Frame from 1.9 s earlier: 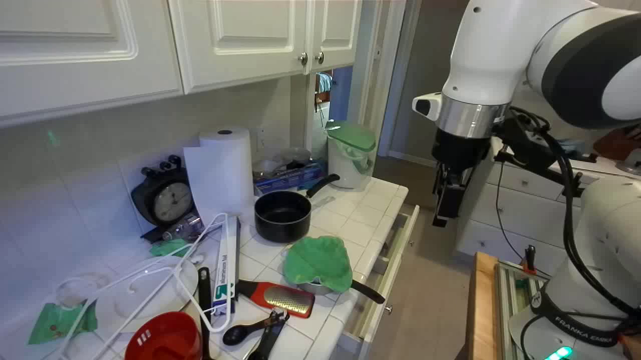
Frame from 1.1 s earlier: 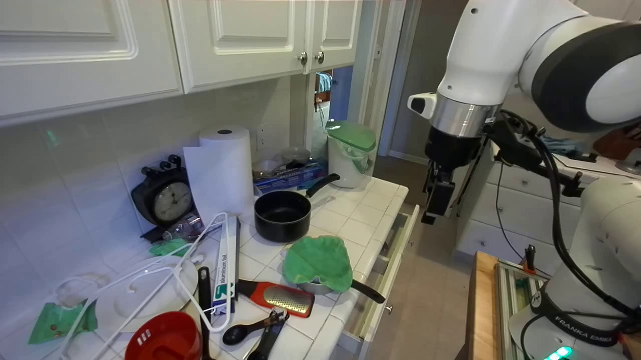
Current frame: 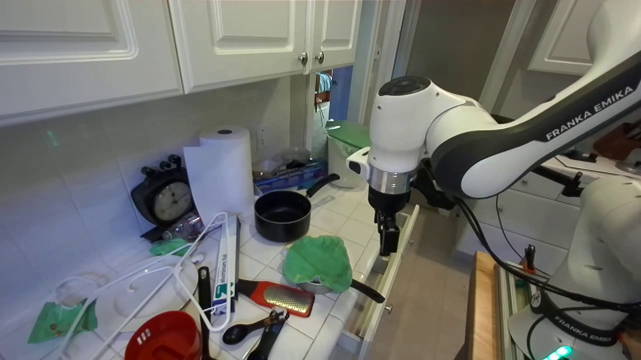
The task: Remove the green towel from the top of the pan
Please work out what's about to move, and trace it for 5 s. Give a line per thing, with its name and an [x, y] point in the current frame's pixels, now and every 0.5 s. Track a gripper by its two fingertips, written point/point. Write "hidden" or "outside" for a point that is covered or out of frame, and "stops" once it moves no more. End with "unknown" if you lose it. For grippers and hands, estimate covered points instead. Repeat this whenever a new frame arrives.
gripper: [378, 222]/[383, 252] [360, 230]/[367, 262] [354, 243]/[363, 276] [348, 253]/[359, 286] [343, 260]/[354, 293] [341, 260]/[350, 293] [342, 271]/[346, 289] [341, 278]/[342, 280] [332, 275]/[338, 296] [331, 282]/[335, 296] [331, 287]/[331, 288]

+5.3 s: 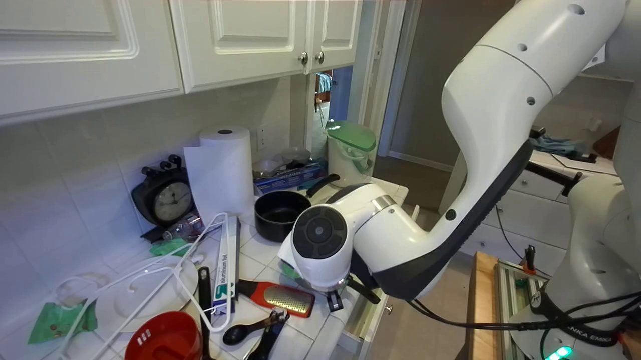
green towel: [316, 260] [316, 259] [316, 259] [316, 259] hidden hidden [317, 259] [317, 256] [318, 244] [320, 230] [341, 211]
gripper: [326, 280]/[329, 289] [315, 265]/[323, 294] [315, 260]/[324, 296] [317, 268]/[321, 287] [316, 270]/[318, 282] [316, 270]/[317, 277] [314, 265]/[314, 268] [312, 260]/[312, 262] [310, 237]/[310, 239] [326, 207]/[326, 209] [349, 180]/[348, 182]

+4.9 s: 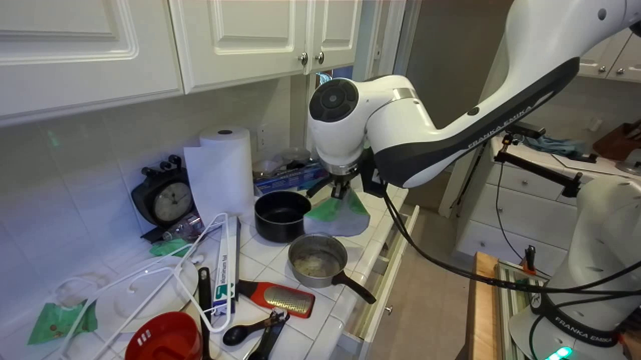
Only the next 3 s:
green towel: [338, 213] [363, 202] [381, 196] [376, 195] [371, 222] stops
gripper: [345, 183]/[345, 185] [369, 167]/[368, 168] [378, 161]/[377, 162] [381, 160]/[380, 161] [368, 165]/[367, 166] [353, 167]/[344, 175] [359, 162]/[340, 176]

